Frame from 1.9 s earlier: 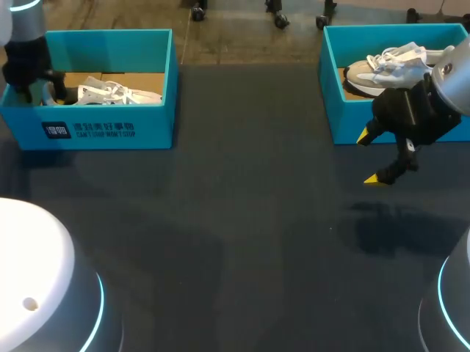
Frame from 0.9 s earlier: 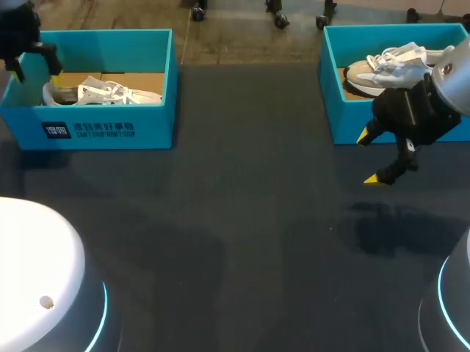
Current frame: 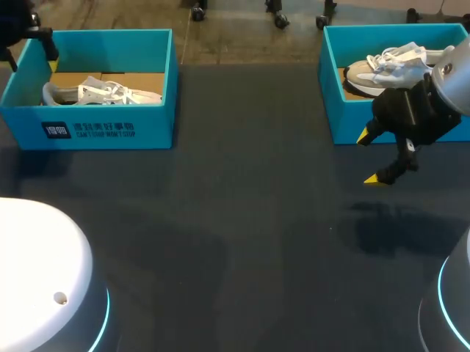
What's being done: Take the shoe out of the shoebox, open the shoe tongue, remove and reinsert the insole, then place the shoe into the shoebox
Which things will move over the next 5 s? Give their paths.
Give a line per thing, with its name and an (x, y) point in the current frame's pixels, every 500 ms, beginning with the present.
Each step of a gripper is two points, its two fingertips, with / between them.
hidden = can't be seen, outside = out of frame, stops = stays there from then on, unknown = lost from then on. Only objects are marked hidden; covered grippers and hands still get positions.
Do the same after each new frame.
robot's left gripper: (52, 70)/(16, 70) (52, 67)/(15, 70) (53, 66)/(16, 68) (40, 67)/(3, 72) (37, 75)/outside (38, 92)/outside (41, 107)/(2, 114) (37, 116)/outside (39, 124)/outside stops
robot's right gripper: (368, 183)/(362, 147) (368, 183)/(362, 147) (369, 182)/(362, 146) (385, 154)/(389, 123) (397, 125)/(406, 98) (405, 93)/(427, 72) (413, 74)/(442, 56) (418, 57)/(451, 45) (427, 51)/(459, 43) (427, 50)/(458, 42) (433, 45)/(467, 38)

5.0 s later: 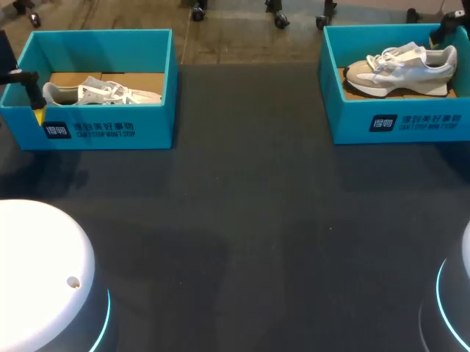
white and beige sneaker: (402, 71) (402, 71) (402, 71) (402, 71) (402, 71) (402, 71) (403, 70) (410, 69) (422, 48) (430, 23) (424, 10)
robot's right gripper: (433, 45)/(467, 38) (433, 38)/outside (440, 37)/(467, 34) (443, 49)/(459, 47) (444, 55)/(460, 53) (442, 67)/(458, 65) (447, 70)/(457, 69) (456, 67)/(460, 66) outside outside outside

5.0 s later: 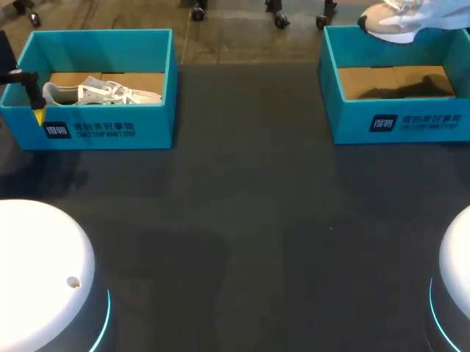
white and beige sneaker: (424, 10) (424, 10) (402, 14) (376, 37) (350, 62) (323, 91) (294, 115) (271, 131) (258, 145) (245, 158) (236, 175)
robot's right gripper: outside outside outside (442, 13)/(447, 11) (417, 42)/(421, 41) (389, 64)/(393, 62) (354, 87)/(358, 85) (341, 94)/(345, 92) (340, 94)/(345, 92) (317, 121)/(322, 120) (304, 143)/(308, 142)

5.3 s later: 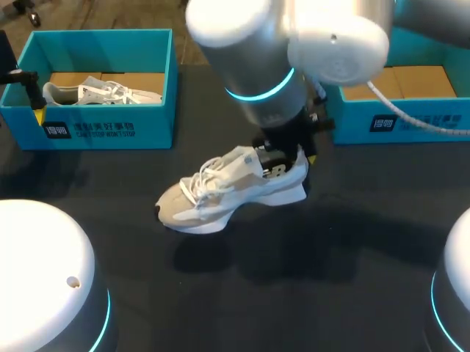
white and beige sneaker: (234, 188) (234, 210) (226, 219) (220, 227) (217, 231) stops
robot's right gripper: (304, 162)/(309, 160) (301, 187)/(306, 186) (299, 198)/(303, 197) (283, 203)/(287, 202) (281, 207)/(285, 206) (268, 206)/(293, 200) (257, 198)/(295, 185) (251, 182)/(285, 158) (260, 174)/(281, 139) (288, 179)/(290, 142) (311, 180)/(308, 144)

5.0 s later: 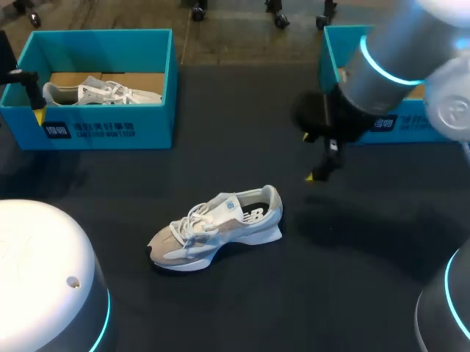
robot's right gripper: (311, 180)/(308, 144) (333, 191)/(330, 155) (342, 196)/(337, 159) (345, 199)/(340, 162) (357, 210)/(352, 175) (360, 219)/(356, 186) (359, 221)/(356, 189) (357, 219)/(354, 186) (340, 215)/(336, 182) (321, 217)/(314, 185) (301, 215)/(292, 184)

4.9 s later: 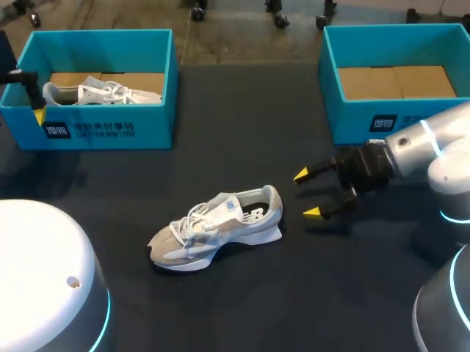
white and beige sneaker: (216, 229) (216, 229) (216, 229) (216, 229) (215, 228) (214, 226) (213, 224) (216, 224) (222, 226) (226, 226) (228, 226)
robot's right gripper: (305, 215)/(296, 184) (288, 218)/(279, 189) (277, 224)/(267, 195) (270, 231)/(260, 202) (261, 232)/(252, 203) (253, 236)/(245, 207) (250, 235)/(244, 207) (250, 237)/(249, 208) (258, 242)/(262, 212) stops

